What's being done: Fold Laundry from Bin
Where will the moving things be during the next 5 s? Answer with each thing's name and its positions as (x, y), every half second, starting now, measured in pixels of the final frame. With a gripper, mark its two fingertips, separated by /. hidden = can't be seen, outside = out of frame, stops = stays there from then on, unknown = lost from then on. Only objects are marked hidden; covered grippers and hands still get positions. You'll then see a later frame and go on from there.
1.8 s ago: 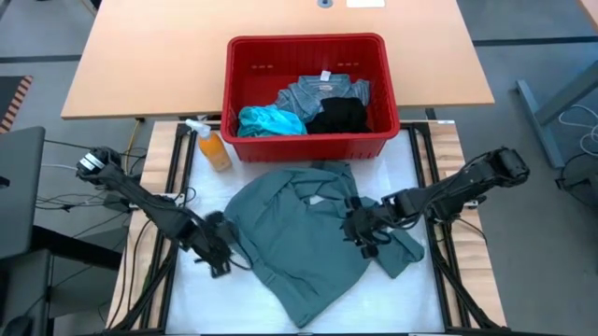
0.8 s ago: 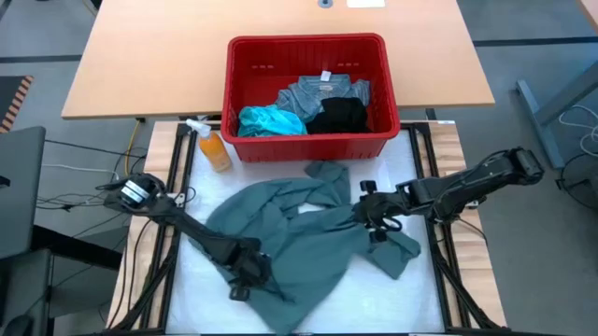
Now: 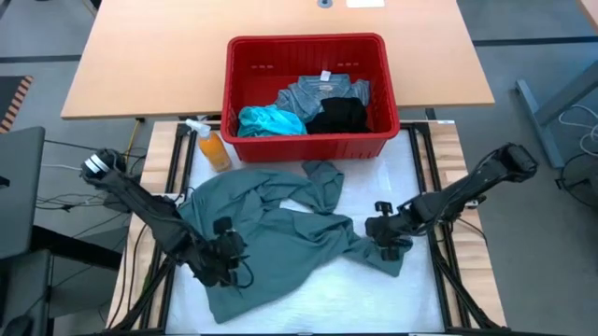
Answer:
teal green pants: (273, 238) (273, 238) (273, 239) (270, 238) (267, 236) (269, 235) (269, 243) (271, 242) (280, 239) (286, 238) (290, 236)
robot's left gripper: (250, 247)/(251, 256) (243, 259)/(244, 266) (234, 265)/(235, 273) (224, 272)/(224, 279) (217, 267)/(218, 274) (217, 267)/(218, 274) (220, 274)/(220, 281) (216, 281)/(215, 288) (230, 277)/(230, 285) (228, 278)/(229, 285) (234, 270)/(235, 277)
robot's right gripper: (373, 243)/(372, 235) (384, 235)/(385, 227) (378, 222)/(378, 221) (374, 174)/(374, 174) (399, 134)/(399, 133) (408, 135)/(409, 135) (416, 156)/(417, 155) (433, 142)/(434, 141) (443, 156)/(443, 156) (442, 169)/(448, 165) (428, 149)/(437, 143)

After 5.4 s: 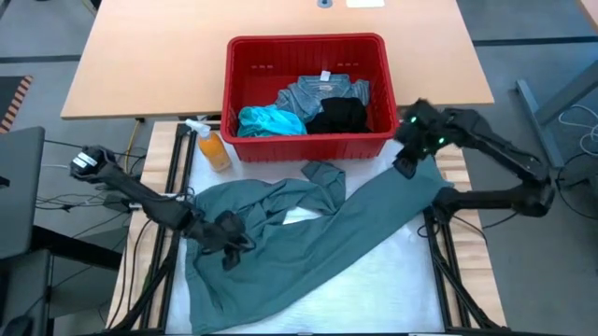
robot's left gripper: (249, 242)/(250, 249) (257, 212)/(260, 218) (258, 227)/(260, 233) (259, 229)/(260, 236) (256, 230)/(258, 237) (257, 230)/(258, 236) (249, 230)/(252, 237) (236, 228)/(239, 234) stops
robot's right gripper: (390, 168)/(394, 161) (350, 192)/(351, 183) (348, 191)/(352, 185) (339, 195)/(343, 190) (375, 170)/(375, 169) (393, 146)/(394, 145) (377, 164)/(377, 163) (365, 179)/(369, 172) (383, 175)/(390, 171) (375, 167)/(382, 166) (371, 174)/(371, 174)

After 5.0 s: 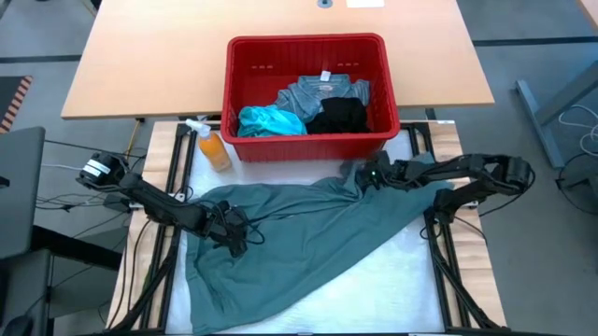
robot's right gripper: (371, 174)/(371, 174) (404, 139)/(405, 138) (436, 117)/(438, 116) (425, 118)/(426, 118) (426, 152)/(433, 149) (412, 156)/(424, 152) (394, 175)/(402, 168) (389, 169)/(396, 161) (390, 171)/(394, 164) (397, 153)/(397, 152) (394, 160)/(394, 159)

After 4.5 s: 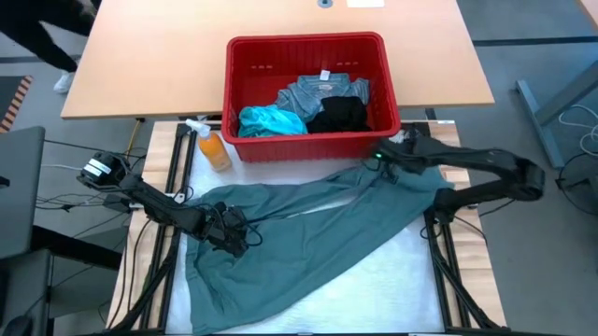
robot's left gripper: (240, 226)/(244, 232) (240, 226)/(244, 232) (236, 235)/(239, 241) (234, 236)/(237, 242) (234, 236)/(237, 242) (239, 235)/(242, 241) (242, 235)/(245, 241) (241, 240)/(243, 246) (245, 233)/(247, 240) (229, 197)/(233, 206) (227, 198)/(231, 210)
robot's right gripper: (398, 150)/(399, 149) (391, 166)/(392, 166) (378, 207)/(382, 199) (383, 202)/(390, 193) (383, 209)/(389, 201) (397, 178)/(398, 178) (432, 118)/(433, 117) (453, 111)/(454, 110) (451, 118)/(451, 118) (444, 121)/(445, 121) (444, 120)/(444, 120)

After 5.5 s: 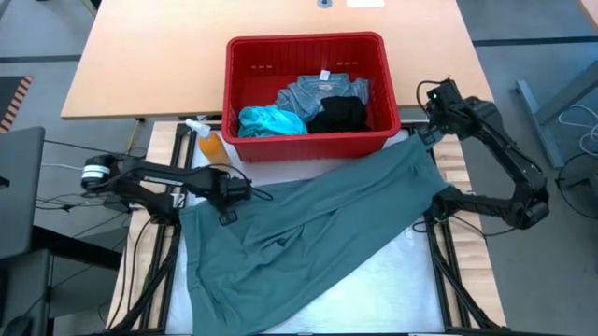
teal green pants: (299, 232) (297, 220) (300, 224) (311, 235) (314, 245) (312, 253) stops
robot's left gripper: (225, 200)/(225, 200) (205, 183)/(205, 183) (207, 197)/(207, 197) (223, 240)/(223, 240) (231, 294)/(231, 294) (239, 303)/(239, 304) (237, 289)/(237, 302) (244, 268)/(244, 280) (231, 252)/(232, 264) (222, 258)/(224, 269) (217, 261)/(219, 270)
robot's right gripper: (444, 122)/(445, 121) (446, 116)/(446, 116) (451, 124)/(452, 123) (456, 129)/(457, 128) (465, 152)/(466, 151) (470, 165)/(472, 164) (481, 158)/(490, 153) (471, 161)/(483, 153) (436, 160)/(449, 153) (393, 176)/(399, 167) (354, 212)/(354, 199)

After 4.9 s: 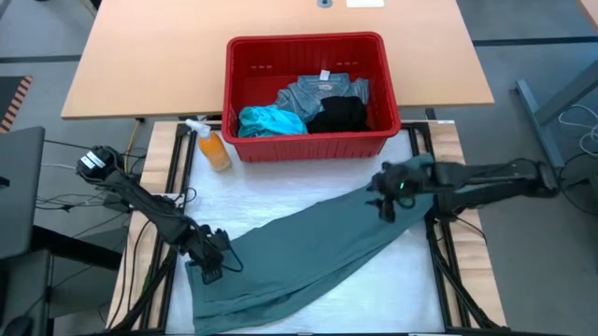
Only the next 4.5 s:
teal green pants: (312, 253) (306, 255) (303, 244) (299, 232) (298, 225) stops
robot's left gripper: (217, 258)/(219, 268) (206, 263)/(208, 268) (223, 278)/(224, 280) (219, 261)/(219, 261) (206, 223)/(206, 223) (217, 238)/(217, 238) (202, 258)/(202, 264) (194, 252)/(193, 265) (190, 246)/(190, 247) (190, 255)/(190, 255)
robot's right gripper: (363, 205)/(364, 192) (324, 228)/(324, 215) (314, 219)/(315, 207) (320, 196)/(324, 184) (338, 173)/(344, 160) (350, 184)/(355, 171) (350, 190)/(354, 176) stops

